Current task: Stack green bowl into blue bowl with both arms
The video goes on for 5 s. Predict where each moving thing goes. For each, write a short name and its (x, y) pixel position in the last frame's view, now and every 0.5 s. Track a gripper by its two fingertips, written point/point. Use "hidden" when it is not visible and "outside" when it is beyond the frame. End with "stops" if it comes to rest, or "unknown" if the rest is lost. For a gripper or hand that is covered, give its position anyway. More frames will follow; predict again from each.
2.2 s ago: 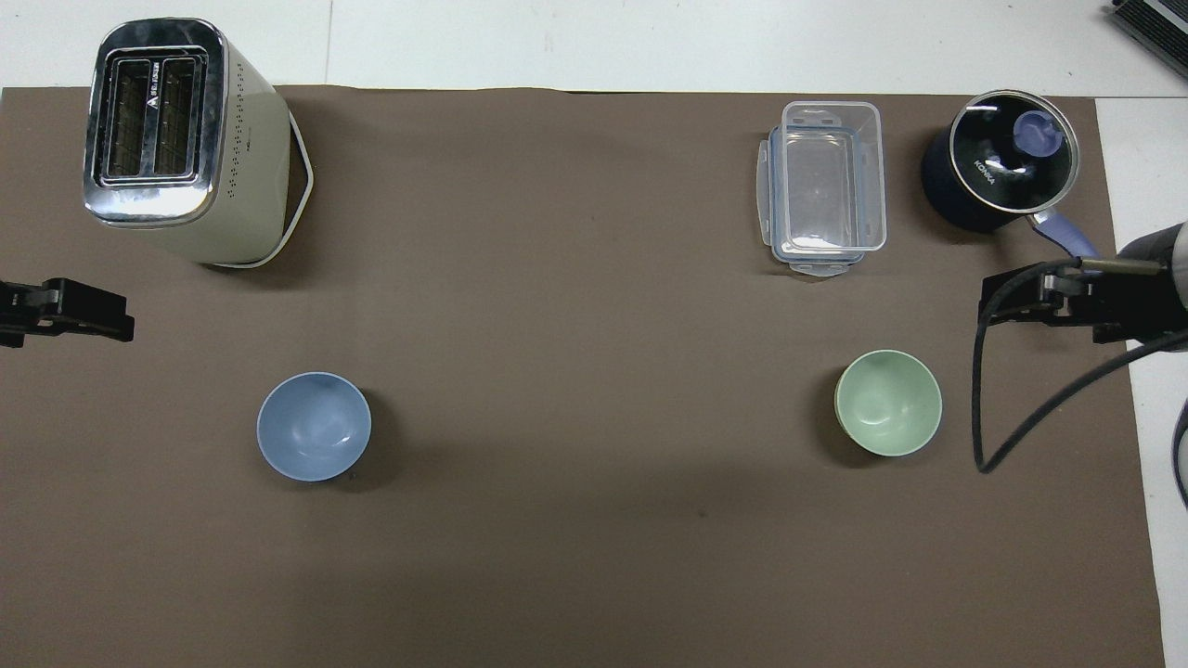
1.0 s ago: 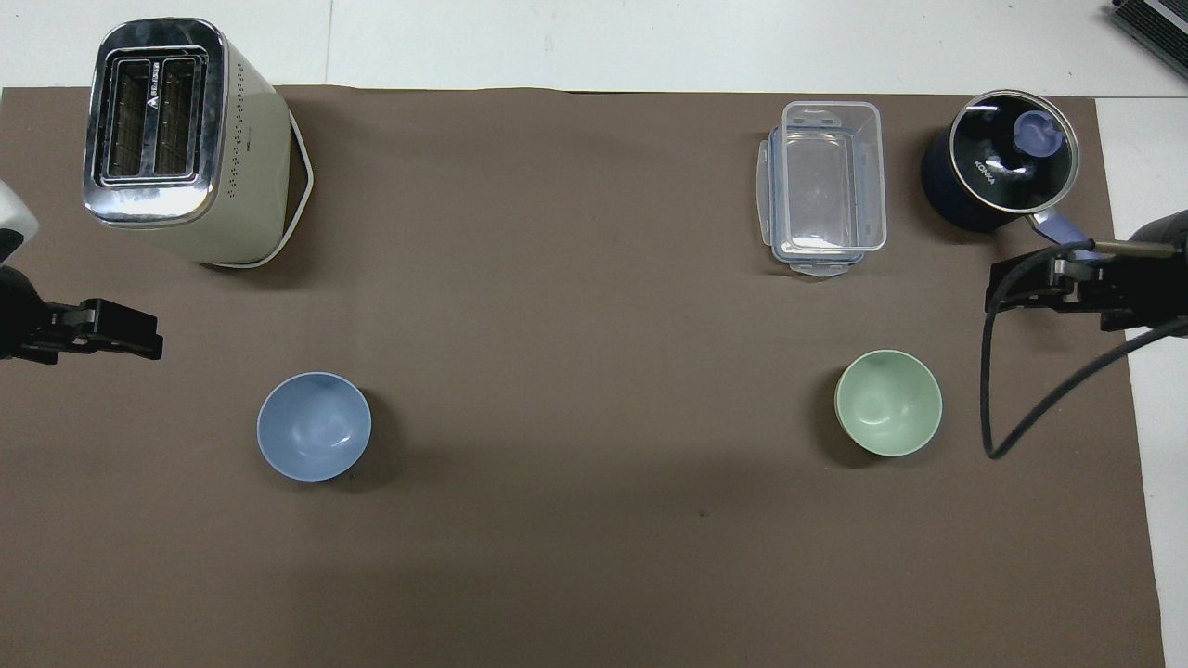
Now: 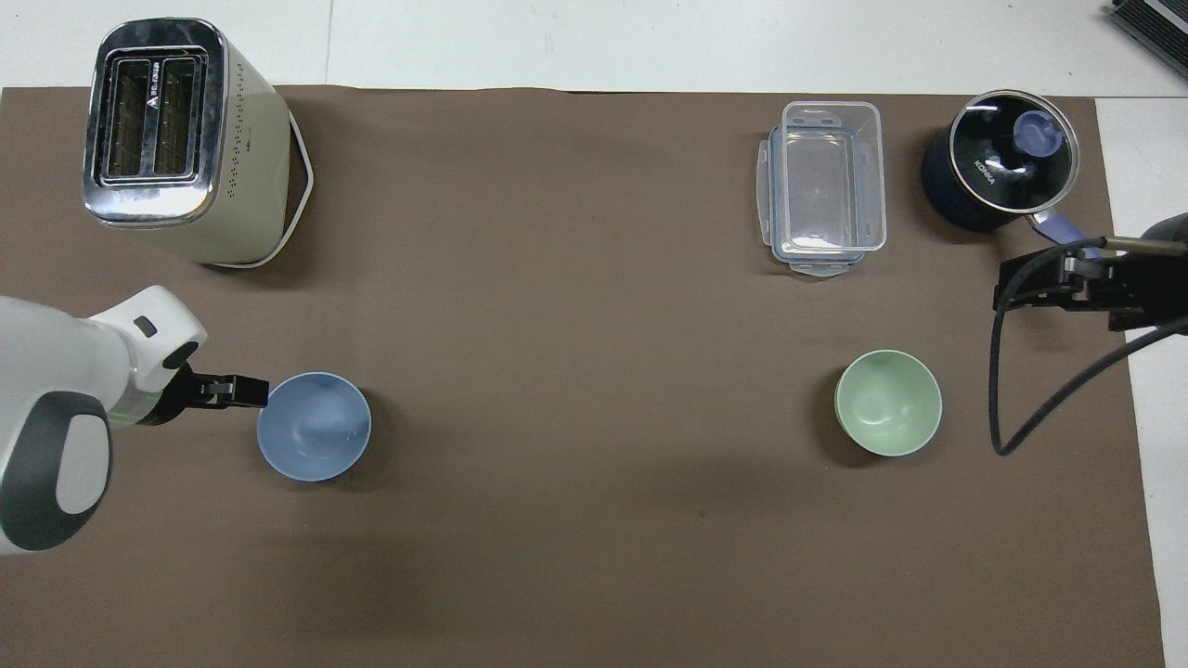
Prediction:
blue bowl: (314, 425) (314, 425) (319, 424) (318, 413) (341, 403) (432, 420) (496, 447) (536, 465) (570, 477) stops
robot's left gripper: (255, 394)/(180, 396) (309, 423)/(242, 423) (291, 426)/(278, 426) (272, 412)/(268, 412) (264, 387)/(259, 387) (395, 415)/(390, 415) (443, 437)/(439, 437) (492, 455)/(489, 455) (536, 466)/(514, 464) (512, 419)/(443, 421) (385, 349)/(310, 361)
robot's right gripper: (1112, 316)/(1002, 299) (1112, 316)/(1002, 299) (1118, 316)/(1008, 298) (1135, 316)/(1025, 296) (1135, 305)/(1026, 284) (1133, 305)/(1024, 285) (1136, 305)/(1027, 285) (1136, 305)/(1027, 285) (1136, 305)/(1027, 285) (1137, 305)/(1028, 285) (1165, 303)/(1060, 289)

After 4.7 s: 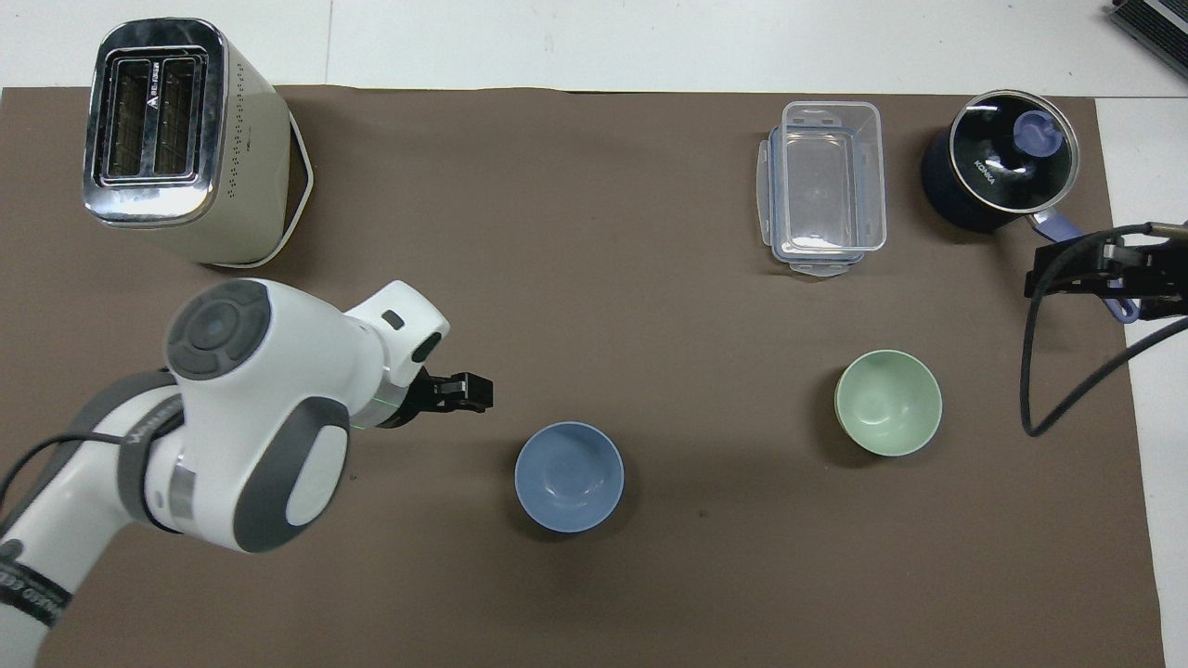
green bowl: (887, 403) (887, 403) (887, 403) (887, 403) (887, 403) (880, 403) (875, 392) (876, 394) (776, 405) (647, 435) (573, 475)
robot's left gripper: (474, 397)/(403, 405) (325, 330)/(250, 340) (200, 307)/(108, 308) (118, 310)/(10, 311) stops
robot's right gripper: (1143, 305)/(1034, 285) (1180, 307)/(1079, 297) (1087, 342)/(1004, 337) (979, 366)/(912, 365) (954, 387)/(894, 387) (928, 398)/(898, 398) (915, 394)/(910, 394) (929, 393)/(924, 393) (822, 402)/(817, 402) (702, 439)/(697, 439) (628, 475)/(623, 475)

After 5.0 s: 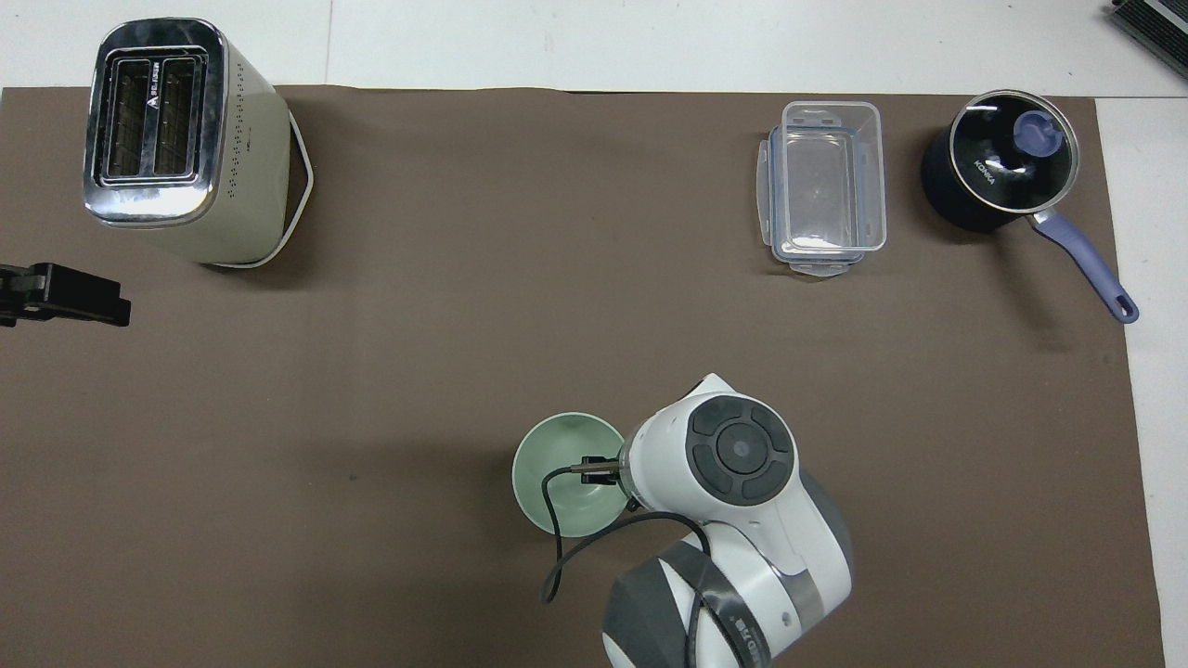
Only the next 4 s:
robot's right gripper: (629, 475)/(624, 475) (619, 473)/(614, 473) (625, 481)/(611, 480) (652, 469)/(589, 465) (812, 400)/(733, 394) (1018, 344)/(920, 330) (1131, 297)/(1019, 284) (1126, 302)/(1014, 290) (1132, 326)/(1022, 312)

